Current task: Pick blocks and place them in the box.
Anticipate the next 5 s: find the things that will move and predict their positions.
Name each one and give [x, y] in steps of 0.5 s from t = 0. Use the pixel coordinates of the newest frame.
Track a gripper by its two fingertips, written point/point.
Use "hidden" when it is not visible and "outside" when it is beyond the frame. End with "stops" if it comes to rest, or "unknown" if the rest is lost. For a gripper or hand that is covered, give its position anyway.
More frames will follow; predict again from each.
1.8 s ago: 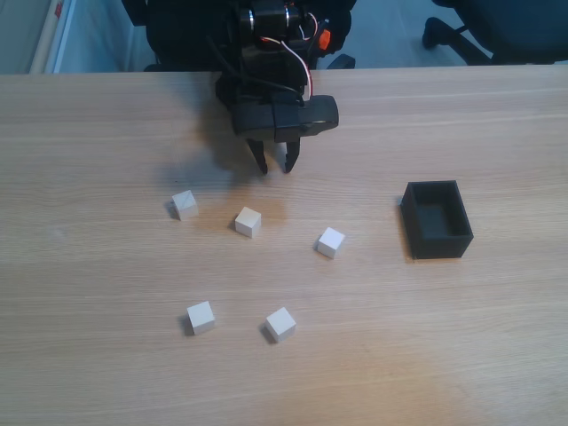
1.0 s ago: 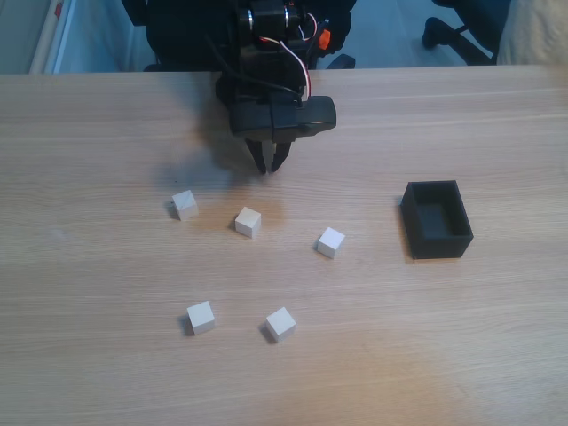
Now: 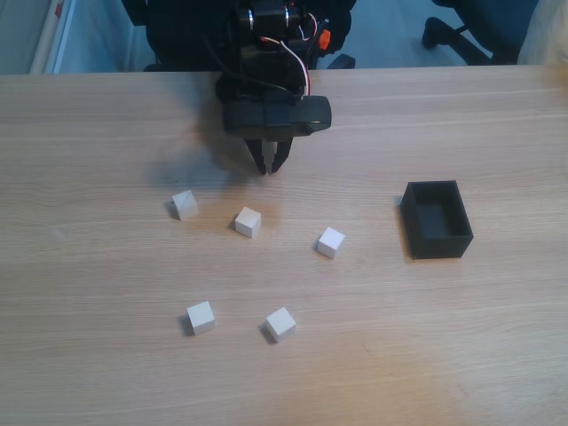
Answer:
white cube: [248, 222] [248, 222] [248, 222] [248, 222] [247, 221] [245, 217] [279, 201] [385, 170] [431, 186] [435, 207] [437, 208]
gripper: [266, 171]/[266, 171] [268, 159]/[290, 161] [258, 185]/[289, 191] [248, 204]/[279, 213] [240, 218]/[269, 228] [237, 222]/[248, 226] [272, 204]/[282, 205] [382, 173]/[393, 171] [444, 173]/[455, 169] [446, 175]/[472, 166] [336, 181]/[336, 181]

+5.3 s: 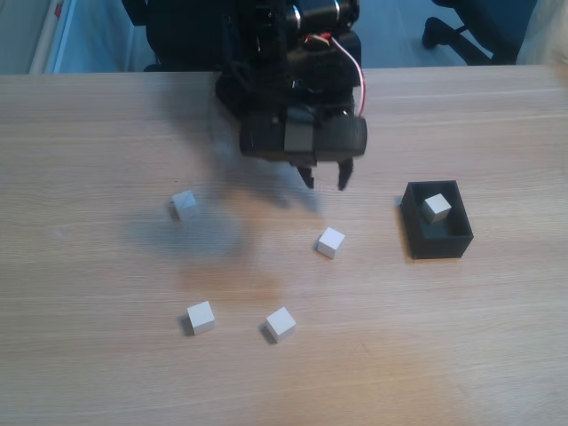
white cube: [331, 242] [331, 242] [331, 242] [331, 242] [331, 241] [412, 183] [451, 185] [438, 233] stops
gripper: [317, 191]/[336, 192] [317, 214]/[347, 219] [323, 233]/[353, 238] [322, 245]/[341, 248] [326, 244]/[337, 246] [405, 190]/[416, 189] [447, 191]/[458, 188] [443, 207]/[475, 200] [328, 212]/[344, 212] [275, 232]/[307, 230] [263, 280]/[297, 276]

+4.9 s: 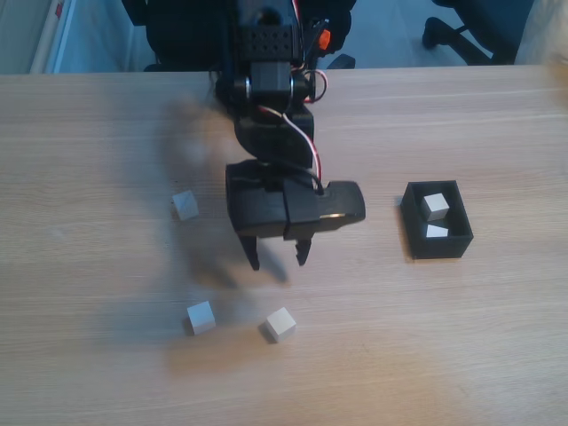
white cube: [280, 325] [280, 325] [280, 325] [270, 329] [306, 284] [409, 193] [432, 207] [435, 218] stops
gripper: [263, 273]/[297, 270] [268, 311]/[302, 307] [262, 338]/[295, 333] [260, 341]/[272, 339] [300, 291]/[311, 289] [410, 197]/[419, 192] [438, 190]/[450, 183] [410, 198]/[429, 191] [297, 188]/[327, 184] [246, 206]/[276, 200] [205, 263]/[237, 258]

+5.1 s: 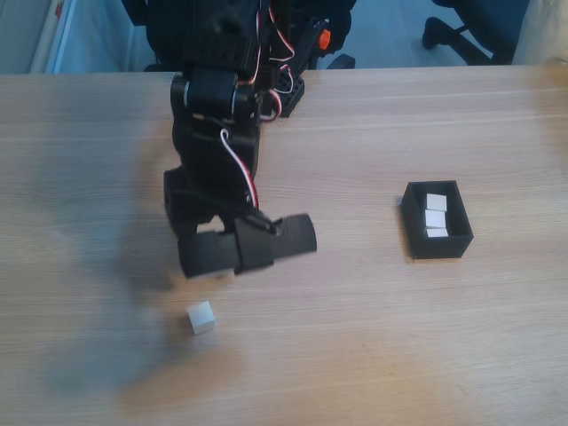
white cube: [201, 318] [201, 318] [201, 315] [200, 312] [199, 310] [309, 231] [417, 192] [444, 191] [440, 195] stops
gripper: [202, 273]/[235, 268] [177, 315]/[211, 310] [182, 326]/[215, 322] [185, 334]/[205, 332] [192, 324]/[204, 322] [305, 243]/[316, 241] [414, 198]/[426, 194] [440, 200]/[455, 195] [408, 195]/[426, 192] [267, 181]/[275, 182] [202, 190]/[221, 196]

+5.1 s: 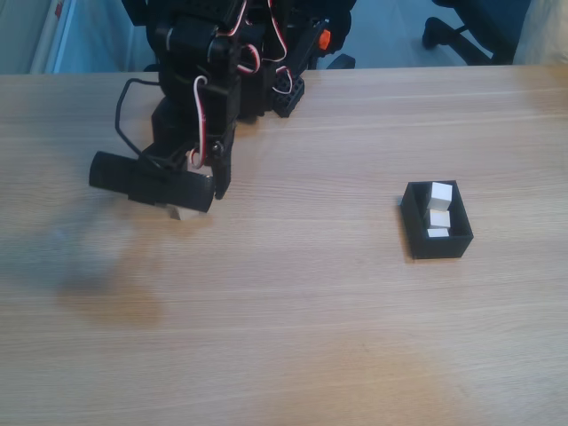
white cube: [185, 205] hidden hidden hidden hidden [263, 192] [386, 175] [441, 186] [436, 208] [432, 213] [432, 213]
gripper: [192, 194]/[214, 200] [167, 203]/[198, 208] [172, 201]/[205, 203] [170, 209]/[193, 209] [173, 209]/[183, 209] [261, 196]/[272, 195] [382, 180]/[393, 176] [436, 196]/[446, 191] [452, 199]/[481, 186] [391, 165]/[391, 165] [308, 150]/[308, 150]

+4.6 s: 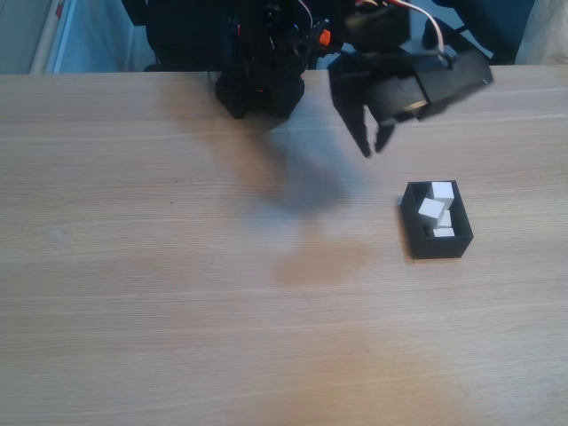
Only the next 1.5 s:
gripper: [373, 154]/[373, 154] [298, 150]/[298, 150] [265, 178]/[265, 178] [264, 176]/[264, 176]

